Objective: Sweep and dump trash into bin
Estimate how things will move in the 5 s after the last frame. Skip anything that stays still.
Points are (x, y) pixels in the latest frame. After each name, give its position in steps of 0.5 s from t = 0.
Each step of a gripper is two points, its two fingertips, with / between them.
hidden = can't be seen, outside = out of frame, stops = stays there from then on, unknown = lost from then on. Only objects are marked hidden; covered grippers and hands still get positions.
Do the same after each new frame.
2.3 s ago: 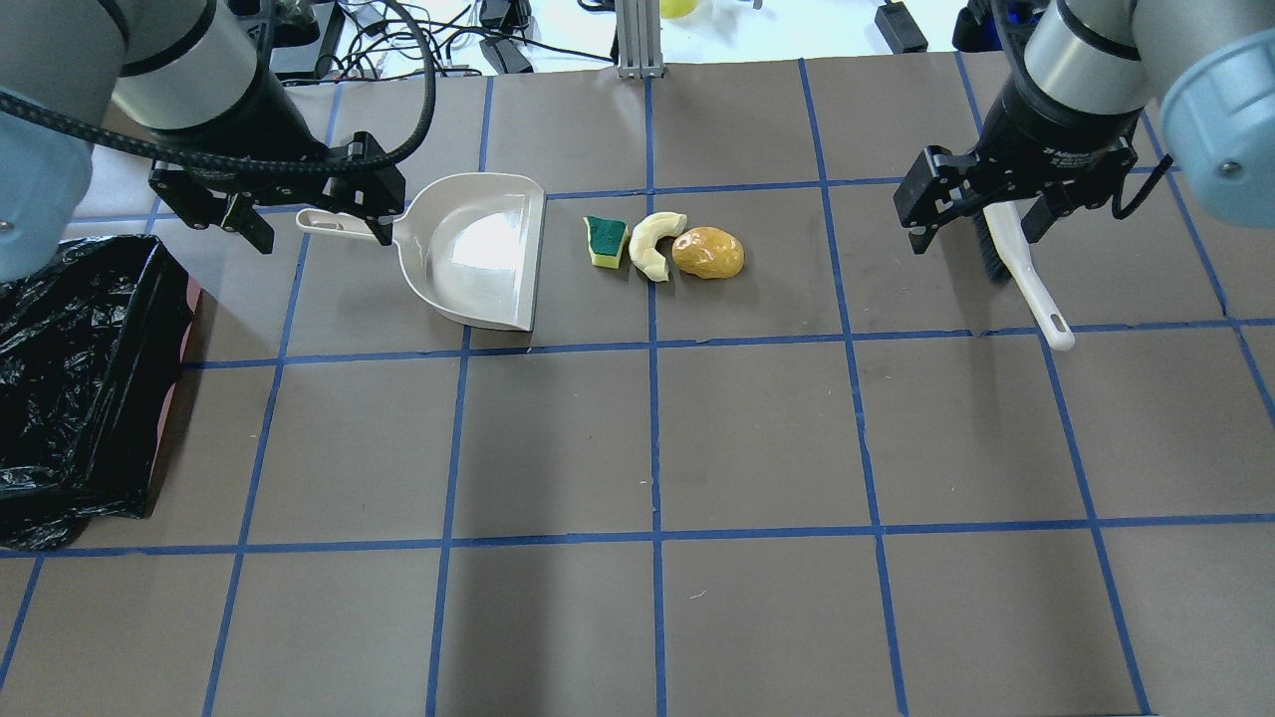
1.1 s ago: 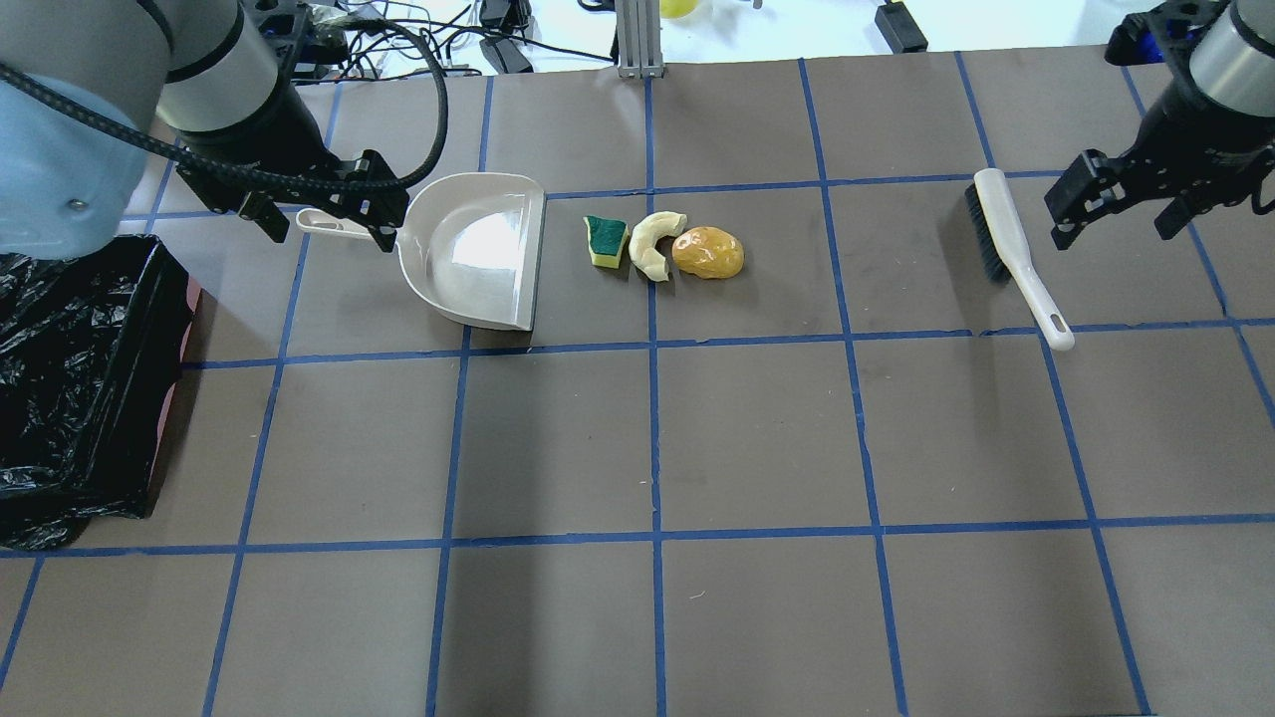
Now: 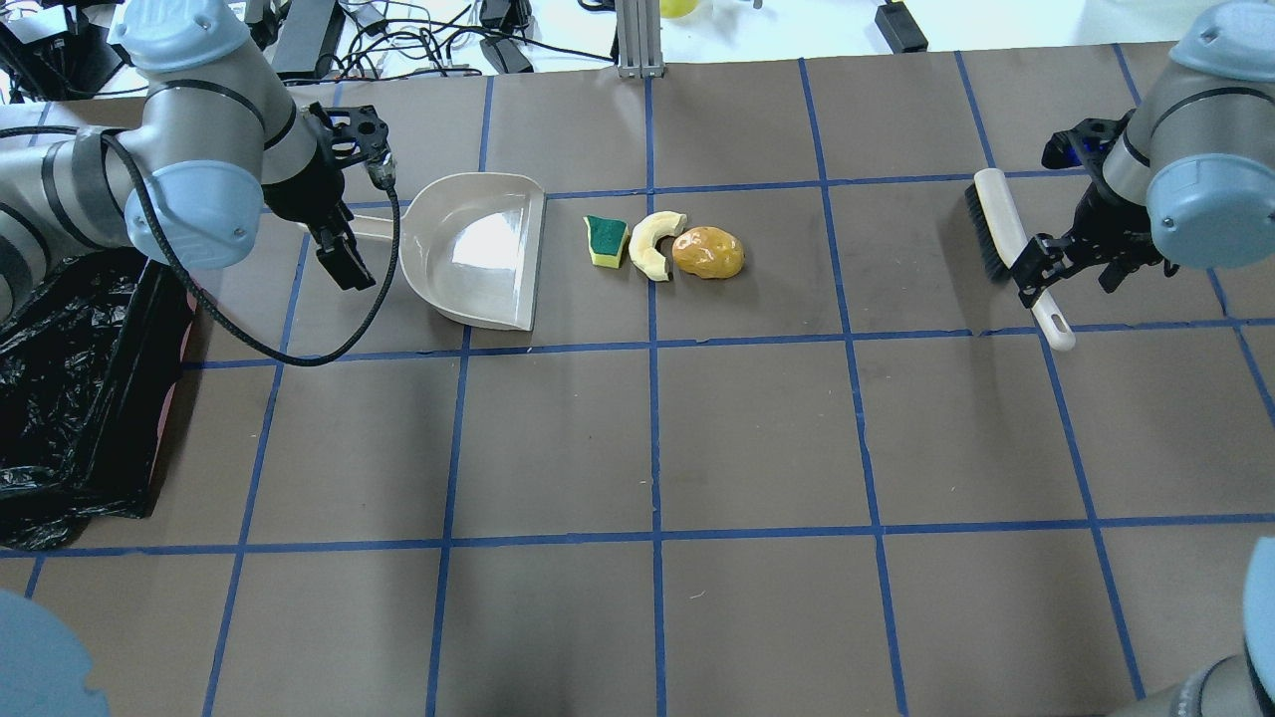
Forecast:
white hand brush: (1014, 251) (1014, 251) (1014, 251) (1014, 251) (1014, 251) (1014, 251) (1014, 252) (1012, 250) (989, 223) (911, 206) (824, 215)
robot's left gripper: (350, 227)/(369, 286) (362, 205)/(359, 265) (361, 204)/(353, 263) (369, 219)/(359, 275) (370, 227)/(364, 267) (368, 237)/(364, 257) stops
robot's right gripper: (1025, 303)/(1100, 290) (1015, 314)/(1085, 303) (1013, 321)/(1081, 310) (1019, 326)/(1078, 318) (1020, 325)/(1072, 318) (1023, 326)/(1066, 320) (1025, 325)/(1063, 321) (1034, 322)/(1054, 320) (1011, 294)/(1032, 292) (917, 276)/(938, 276) (823, 283)/(845, 283)

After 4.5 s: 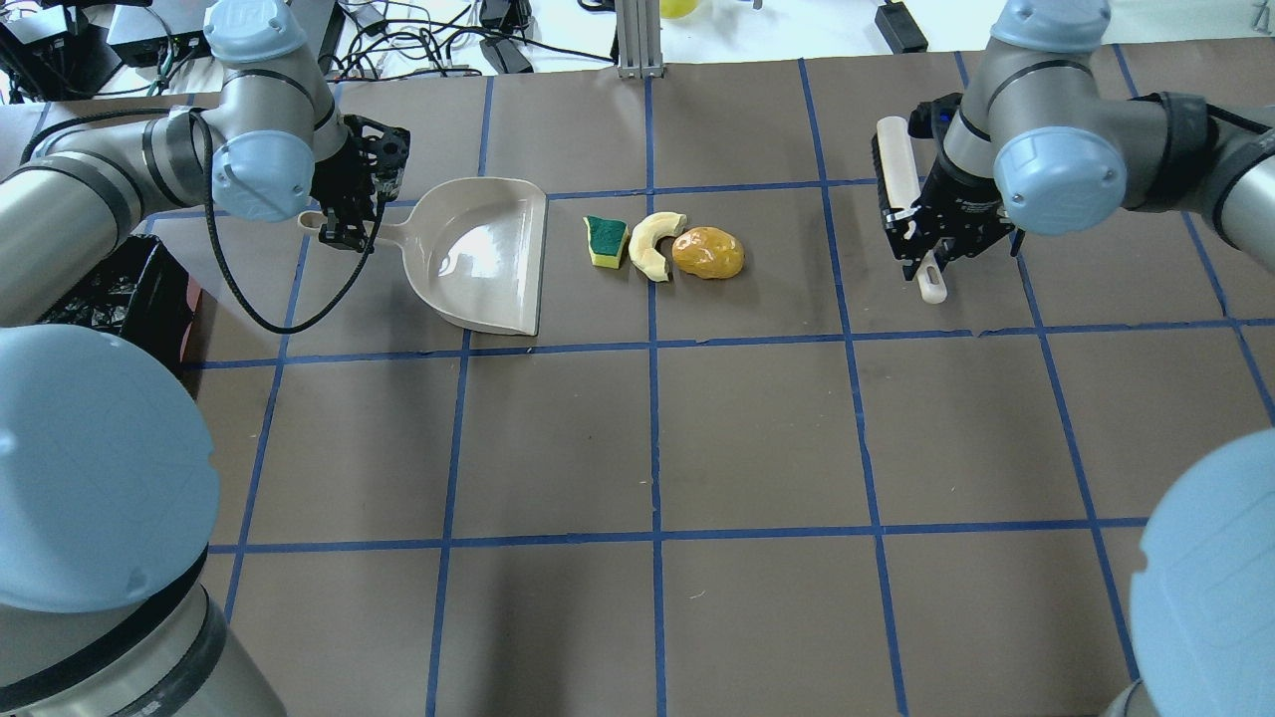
white hand brush: (904, 205) (821, 216) (778, 229) (738, 226) (696, 224) (645, 231) (594, 239) (545, 232) (496, 225) (565, 229) (672, 236)
green and yellow sponge: (604, 241) (604, 241) (604, 241) (604, 241) (599, 243) (571, 257) (543, 270) (505, 273) (466, 274) stops
pale yellow curved peel: (653, 243) (653, 243) (653, 243) (651, 244) (649, 245) hidden hidden hidden (522, 291) stops
robot's right gripper: (910, 276)/(931, 276) (818, 284)/(839, 285) (773, 299)/(793, 299) (736, 293)/(756, 294) (686, 289)/(706, 290) (643, 292)/(663, 294) (585, 308)/(605, 311) (507, 323)/(527, 329) (457, 291)/(478, 299) (525, 263)/(547, 271) (650, 288)/(672, 294)

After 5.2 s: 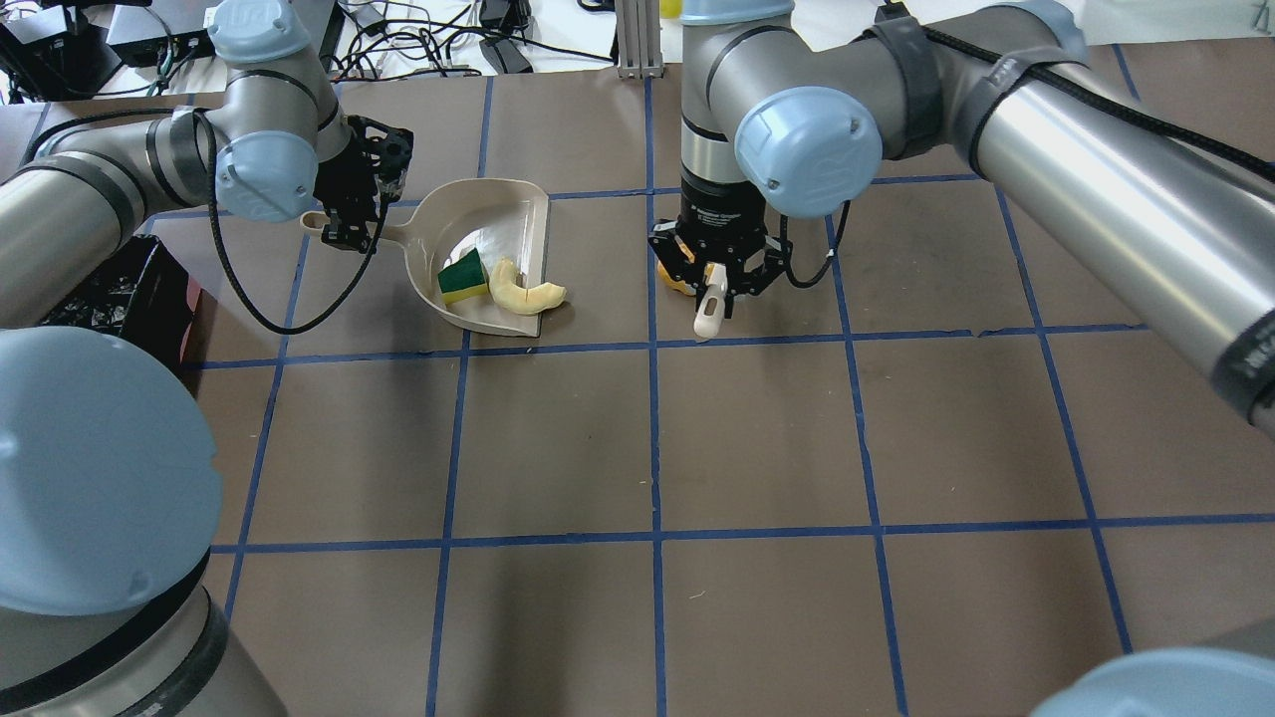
white hand brush: (719, 239) (750, 301) (747, 299) (735, 290) (723, 282) (682, 280) (624, 271) (596, 267) (567, 273) (530, 280) (503, 277)
orange-brown potato: (693, 269) (693, 269) (693, 269) (688, 267) (682, 265) (667, 261) hidden hidden hidden hidden hidden
robot's right gripper: (703, 311)/(726, 315) (745, 378)/(768, 379) (740, 369)/(762, 370) (741, 360)/(763, 360) (718, 347)/(739, 349) (676, 352)/(697, 354) (614, 338)/(634, 341) (585, 333)/(605, 335) (555, 339)/(575, 342) (505, 349)/(525, 353) (475, 345)/(495, 349)

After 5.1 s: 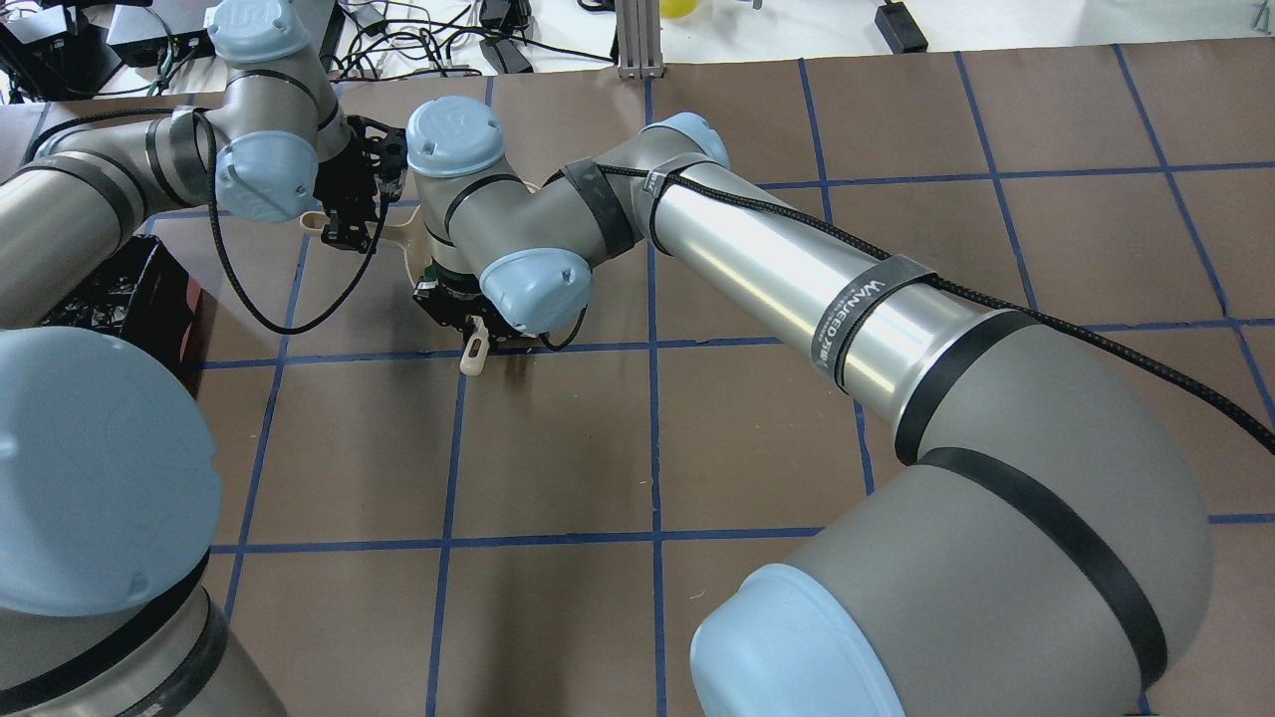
beige dustpan: (464, 253) (465, 245) (462, 233) (404, 210) (197, 237) hidden hidden hidden hidden hidden (24, 251)
white hand brush: (498, 277) (564, 240) (659, 202) (869, 188) (970, 226) (1004, 237) (1029, 245) stops
green and yellow sponge: hidden hidden (448, 258) (388, 241) (178, 271) hidden hidden hidden (2, 343) (25, 371) (36, 384)
pale yellow curved peel: hidden hidden (503, 273) (444, 250) (223, 281) hidden hidden hidden (122, 311) stops
orange-brown potato: hidden hidden (485, 201) (418, 178) (211, 204) hidden hidden (90, 378) (71, 431) (82, 422) (86, 415)
robot's left gripper: (376, 234)/(371, 254) (376, 234)/(372, 254) (375, 225)/(371, 246) (306, 218)/(302, 240) (89, 257)/(82, 281) outside outside outside outside outside outside
robot's right gripper: (476, 342)/(496, 346) (510, 316)/(530, 321) (656, 275)/(679, 277) (863, 268)/(889, 269) (989, 303)/(1012, 302) (1037, 320)/(1058, 317) stops

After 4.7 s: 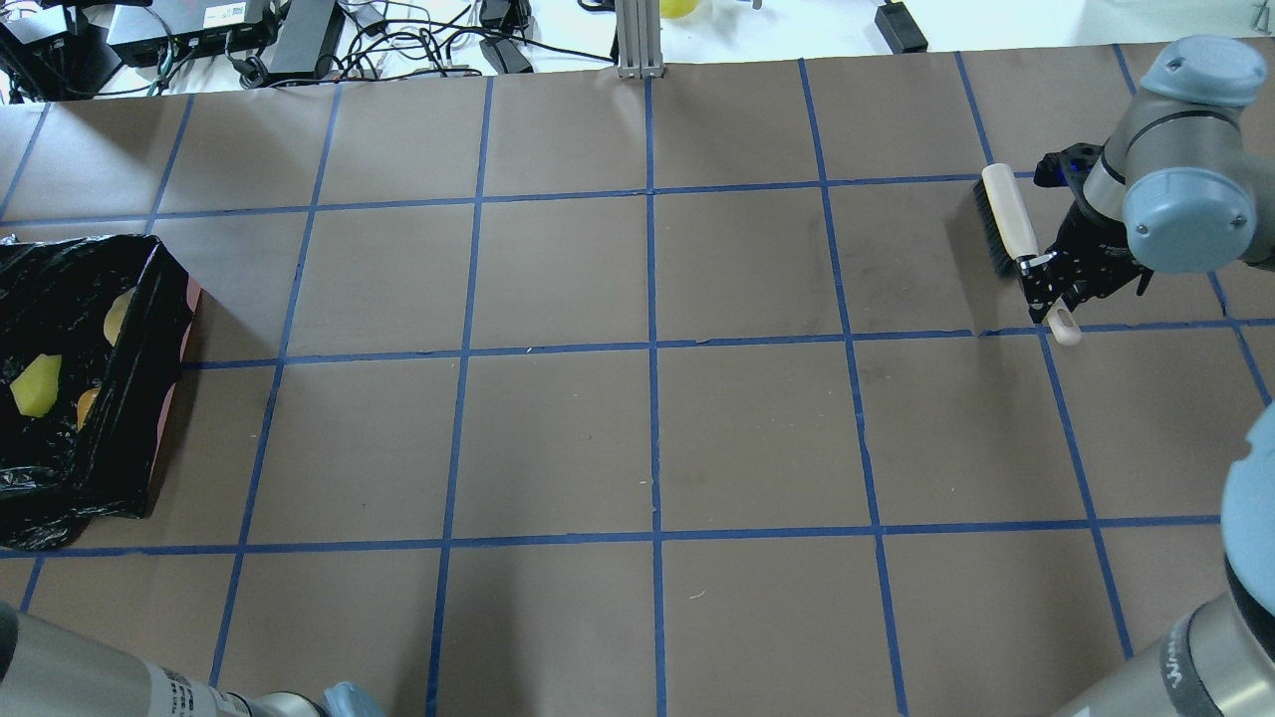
beige dustpan: hidden (24, 251) (148, 245) (311, 243) (401, 243) (439, 251) (443, 253) stops
robot's left gripper: outside outside (39, 198)/(22, 221) (209, 222)/(199, 243) (312, 231)/(307, 251) (351, 244)/(346, 263) (356, 246)/(352, 265) (362, 247)/(358, 266) (361, 235)/(356, 270) (342, 213)/(341, 255) (282, 220)/(302, 265)
robot's right gripper: (1035, 318)/(1056, 317) (1035, 320)/(1058, 318) (1026, 311)/(1076, 307) (1036, 281)/(1114, 275) (1081, 217)/(1175, 210) (999, 201)/(1102, 187) (857, 246)/(950, 215) (860, 237)/(959, 204) (846, 236)/(951, 221) (887, 222)/(993, 215) (894, 227)/(1002, 222)

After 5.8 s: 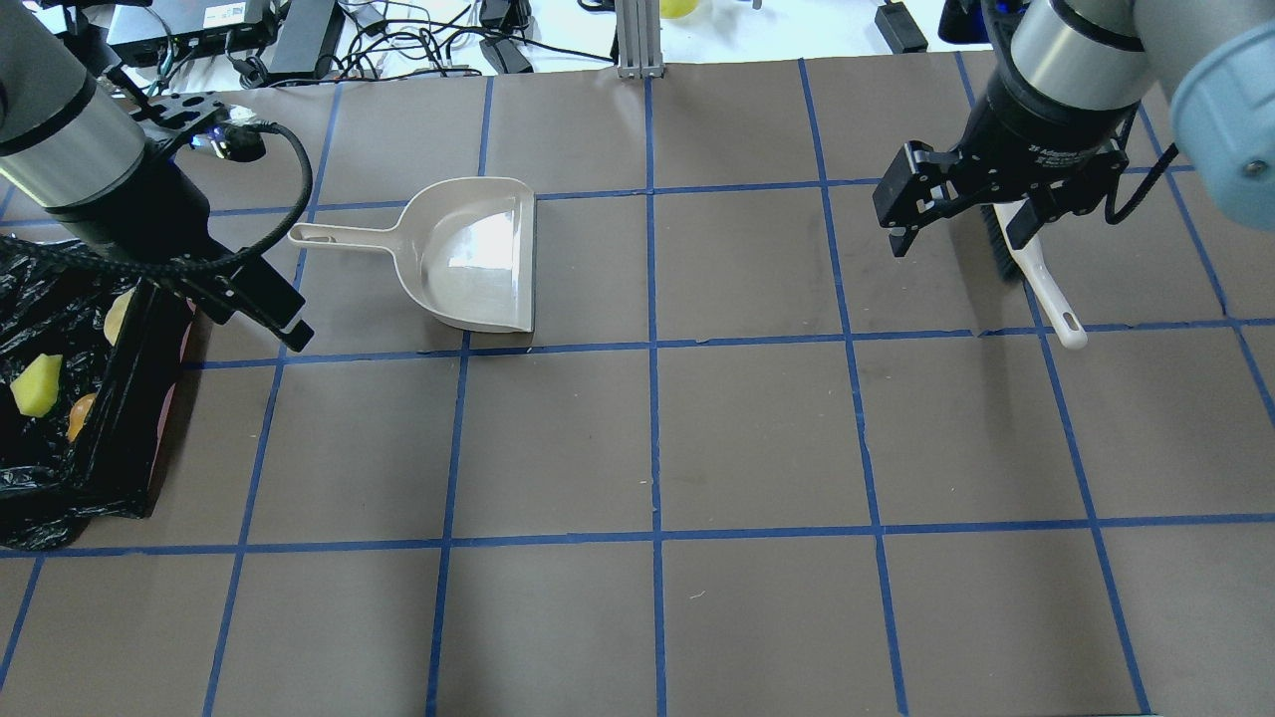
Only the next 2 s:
robot's left gripper: (238, 320)/(306, 342) (252, 306)/(347, 300) (288, 282)/(386, 276) (263, 252)/(364, 243) (257, 238)/(358, 229)

